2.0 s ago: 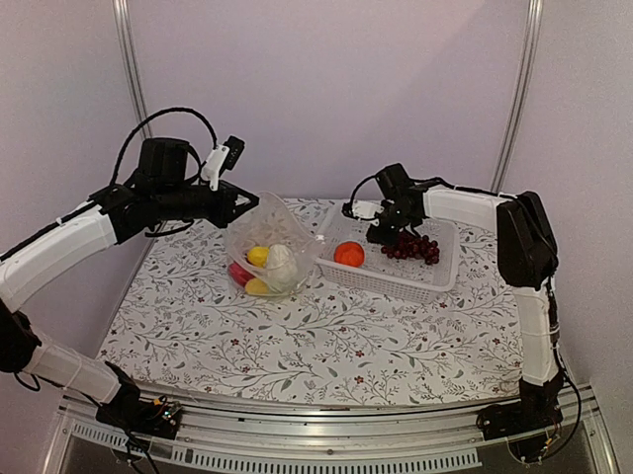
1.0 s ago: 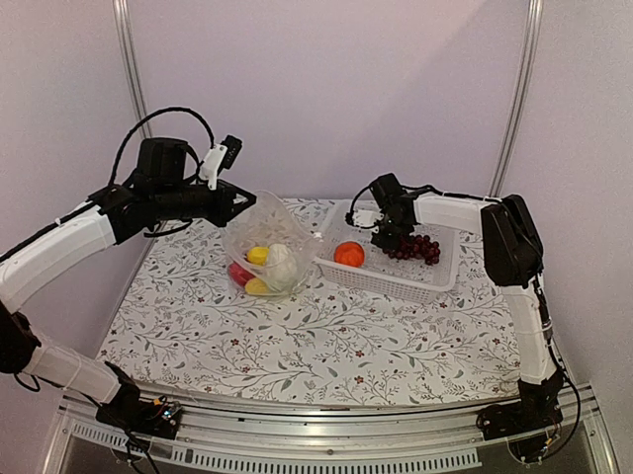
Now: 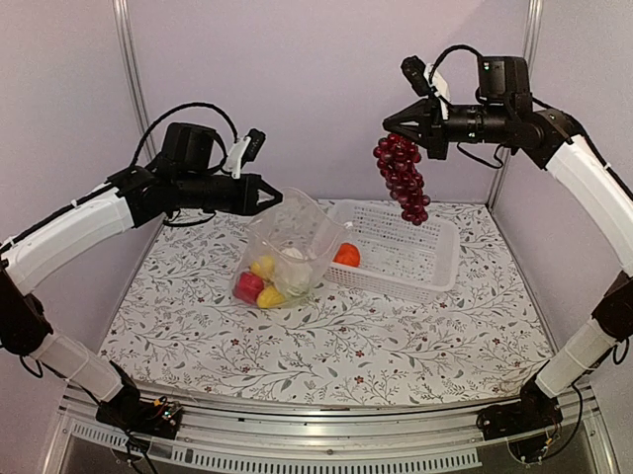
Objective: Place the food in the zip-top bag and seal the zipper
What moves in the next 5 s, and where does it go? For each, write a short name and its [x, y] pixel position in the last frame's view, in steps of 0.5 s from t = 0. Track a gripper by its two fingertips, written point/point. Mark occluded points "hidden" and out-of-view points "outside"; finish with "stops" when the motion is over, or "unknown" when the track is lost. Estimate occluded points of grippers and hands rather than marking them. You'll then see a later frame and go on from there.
clear zip-top bag: [288, 248] [294, 252] [298, 259] [294, 254] [276, 247] [251, 246] [260, 249] [259, 252] stops
bunch of red grapes: [402, 177] [384, 154] [313, 181] [313, 234] [291, 252] [241, 257] [252, 267] [250, 272] stops
red bell pepper: [248, 287] [252, 291] [261, 303] [261, 304] [250, 294] [208, 264] [221, 279] stops
white cauliflower: [293, 272] [298, 275] [307, 276] [306, 279] [298, 272] [263, 254] [275, 260] stops
yellow lemon: [263, 267] [264, 271] [272, 280] [272, 281] [263, 274] [230, 255] [243, 260] stops
yellow corn cob: [271, 296] [277, 298] [288, 306] [288, 307] [274, 303] [225, 275] [239, 286] stops
robot's left gripper: [281, 199]/[281, 199] [295, 197]/[295, 197] [298, 193]/[298, 193] [286, 187]/[286, 187] [247, 179]/[247, 179] [259, 200]/[259, 200] [258, 201]/[258, 201] [252, 207]/[252, 207] [253, 213]/[253, 213] stops
robot's right gripper: [383, 126]/[383, 126] [357, 84]/[357, 84] [304, 127]/[304, 126] [301, 192]/[302, 181] [308, 187]/[310, 165] [351, 178]/[357, 159] [361, 202]/[372, 188] [349, 240]/[364, 227] [343, 252]/[360, 239] [340, 258]/[357, 247] [344, 259]/[356, 251]

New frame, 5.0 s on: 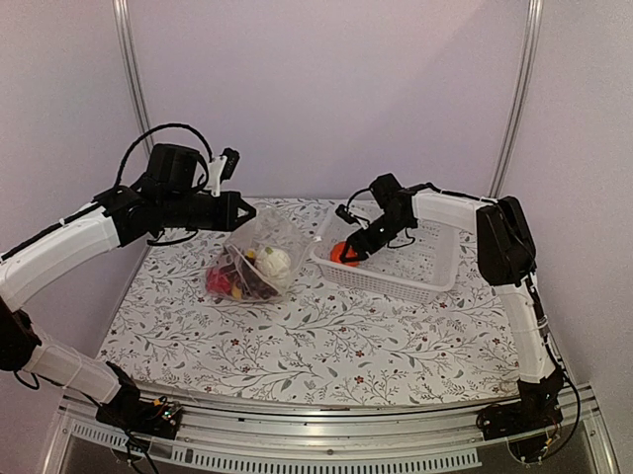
clear zip-top bag: [260, 255] [260, 255] [260, 255] [259, 255] [256, 254] [253, 254] [253, 256] [252, 257] [252, 257] [253, 260] [264, 271]
bunch of red grapes: [250, 276] [250, 276] [250, 276] [250, 276] [249, 276] [247, 278] [245, 278] [244, 278] [243, 279] [244, 282] [253, 292]
small orange pumpkin: [345, 255] [358, 203] [342, 200] [294, 231] [282, 228] [267, 252] [271, 276] [269, 277] [267, 278] [268, 279] [277, 281]
red bell pepper: [220, 281] [220, 281] [220, 281] [220, 281] [219, 281] [219, 280] [218, 279] [218, 279] [218, 279] [220, 282] [230, 298]
white cauliflower: [273, 264] [273, 264] [273, 264] [273, 264] [272, 263] [271, 264] [268, 264] [267, 264] [266, 264] [269, 269] [284, 288]
yellow corn cob: [238, 289] [238, 289] [238, 289] [238, 289] [237, 289] [236, 288] [235, 287] [235, 287] [235, 287] [238, 291] [252, 308]
robot's right gripper: [344, 259]/[356, 251] [358, 210]/[369, 200] [343, 212]/[350, 196] [298, 246]/[302, 220] [281, 231]/[290, 207] [270, 253]/[283, 223] [276, 262]/[283, 230] [284, 271]/[282, 241] [278, 291]/[275, 269] [277, 278]/[277, 278] [279, 260]/[279, 259]

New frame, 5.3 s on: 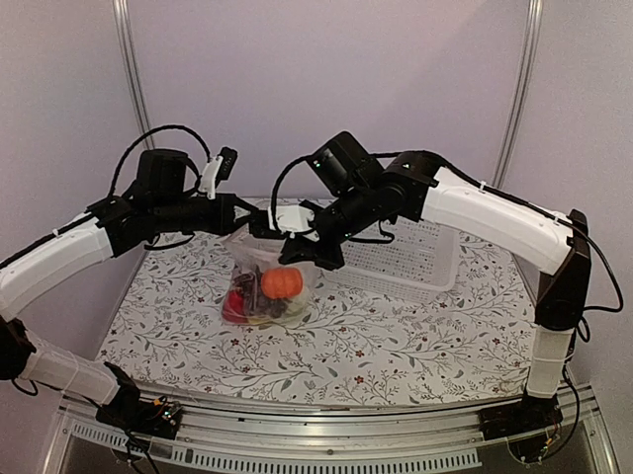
bunch of red grapes: [258, 297] [260, 301] [261, 303] [262, 303] [262, 304] [262, 304] [263, 306] [264, 308] [264, 309] [264, 308] [268, 306]
small orange pumpkin: [282, 282] [286, 290] [289, 294] [290, 296] [291, 297] [291, 298] [292, 301] [293, 304] [291, 305] [291, 305] [295, 298]
robot's left gripper: [258, 213]/[258, 213] [265, 216]/[265, 216] [270, 219]/[270, 219] [271, 218]/[271, 218] [273, 219]/[273, 219] [269, 216]/[269, 216] [270, 220]/[270, 220] [275, 226]/[275, 226] [275, 226]/[275, 226] [273, 225]/[274, 226] [254, 199]/[275, 219]
robot's right gripper: [282, 262]/[282, 261] [283, 273]/[281, 252] [293, 262]/[291, 227] [320, 259]/[319, 225] [297, 279]/[292, 243] [279, 294]/[274, 261] [339, 255]/[336, 210] [361, 263]/[357, 233] [349, 272]/[345, 248] [339, 271]/[338, 266] [339, 266]/[338, 263]

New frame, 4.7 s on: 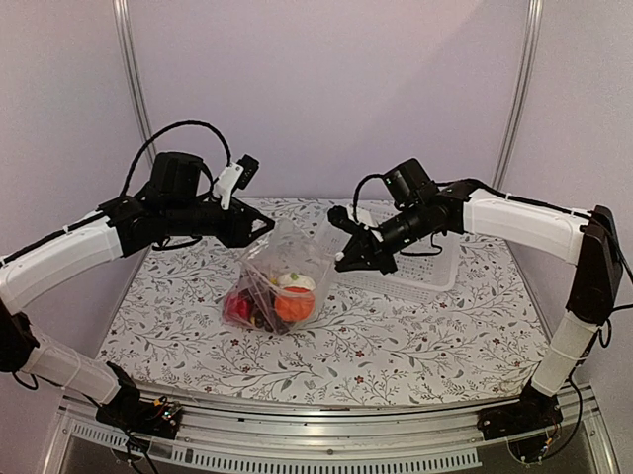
clear zip-top bag: [280, 277] [283, 275] [289, 275] [295, 276] [300, 276] [304, 277] [307, 277] [307, 277] [308, 277] [315, 284] [321, 286]
bunch of red grapes: [264, 307] [272, 304] [279, 305] [286, 305] [291, 306] [297, 307] [300, 308] [300, 308] [300, 308] [308, 312] [314, 315]
small orange pumpkin: [294, 303] [296, 293] [298, 290] [299, 287] [301, 287] [305, 287] [308, 286] [309, 287] [310, 290] [317, 295] [323, 298]
red bell pepper: [237, 307] [244, 310] [252, 311] [258, 311] [267, 312] [273, 315] [277, 317] [277, 317] [277, 317] [285, 320] [291, 323]
white cauliflower: [297, 289] [302, 287] [310, 291] [317, 294] [323, 294] [328, 295] [331, 295] [331, 295] [333, 297] [340, 303] [346, 307]
yellow corn cob: hidden hidden hidden hidden hidden hidden [309, 328] [309, 328] [310, 329] [318, 335] [325, 337]
robot's left gripper: [260, 216]/[274, 225] [272, 198]/[293, 224] [304, 256]/[318, 277] [319, 255]/[319, 255] [320, 246]/[320, 246] [322, 246]/[322, 246] [320, 247]/[320, 247] [317, 247]/[317, 247] [305, 213]/[322, 234] [335, 213]/[347, 235] [349, 224]/[355, 239]
robot's right gripper: [338, 268]/[337, 266] [339, 256]/[339, 253] [343, 259]/[342, 257] [352, 258]/[351, 250] [348, 255]/[347, 244] [348, 241]/[348, 223] [345, 240]/[344, 224] [342, 233]/[342, 231] [345, 233]/[345, 233] [354, 241]/[354, 240] [360, 242]/[359, 242]

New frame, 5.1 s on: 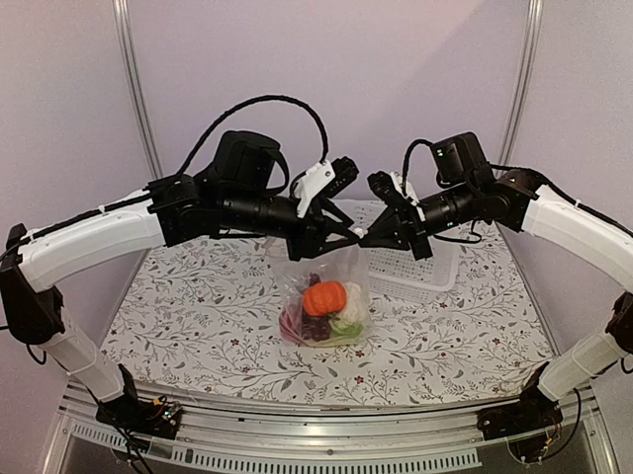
clear zip-top bag: [321, 286] [321, 286] [321, 285] [334, 282] [346, 276] [350, 275] [357, 272] [359, 271] stops
bunch of red grapes: [315, 315] [316, 315] [316, 314] [329, 309] [340, 306] [342, 304] [349, 302] [351, 301] stops
small orange pumpkin: [324, 298] [325, 298] [326, 296] [342, 288] [355, 282] [359, 281] [367, 277] [369, 276] stops
red bell pepper: [292, 323] [293, 323] [293, 322] [303, 323] [315, 323] [318, 323] [326, 324] [330, 324] stops
white cauliflower: [347, 307] [348, 307] [349, 305] [361, 297] [372, 295] [376, 293] [383, 293] [386, 293] stops
yellow corn cob: [326, 338] [327, 338] [328, 337] [338, 332] [348, 329] [351, 329] [359, 330] [361, 330] stops
robot's left gripper: [351, 224]/[356, 239] [356, 229]/[358, 235] [355, 229]/[356, 231] [344, 227]/[345, 229] [335, 232]/[336, 234] [324, 236]/[325, 238] [310, 242]/[311, 243] [298, 247]/[299, 248] [291, 246]/[291, 248] [287, 243]/[291, 249] [287, 239]/[298, 256]
robot's right gripper: [360, 243]/[360, 242] [360, 243]/[360, 242] [362, 237]/[362, 237] [378, 224]/[378, 224] [395, 217]/[395, 216] [402, 217]/[402, 216] [412, 212]/[412, 212] [415, 211]/[415, 211] [415, 211]/[415, 211] [417, 211]/[417, 210] [418, 217]/[419, 205]

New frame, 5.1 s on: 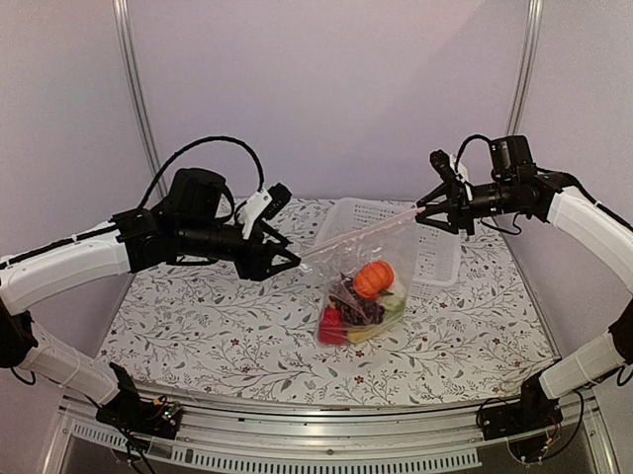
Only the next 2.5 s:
clear zip-top bag: [363, 274] [363, 274] [356, 271] [325, 268] [270, 279] [270, 285]
bunch of red grapes: [355, 302] [355, 302] [347, 298] [312, 289] [249, 285] [245, 288]
small orange pumpkin: [373, 279] [373, 278] [364, 272] [332, 269] [285, 284] [284, 287]
red bell pepper: [331, 325] [331, 324] [325, 321] [290, 311] [224, 294] [218, 294]
white cauliflower: [390, 296] [389, 296] [382, 292] [345, 281] [278, 266] [269, 267]
yellow corn cob: [364, 332] [364, 331] [360, 327] [323, 308] [240, 268] [230, 264]
robot's left gripper: [288, 244]/[298, 261] [317, 239]/[328, 254] [331, 244]/[331, 244] [276, 206]/[276, 206] [269, 265]/[273, 270] [237, 218]/[268, 246]
robot's right gripper: [418, 218]/[419, 206] [410, 228]/[410, 216] [406, 233]/[407, 222] [398, 206]/[399, 191] [427, 210]/[433, 194] [455, 193]/[481, 183]

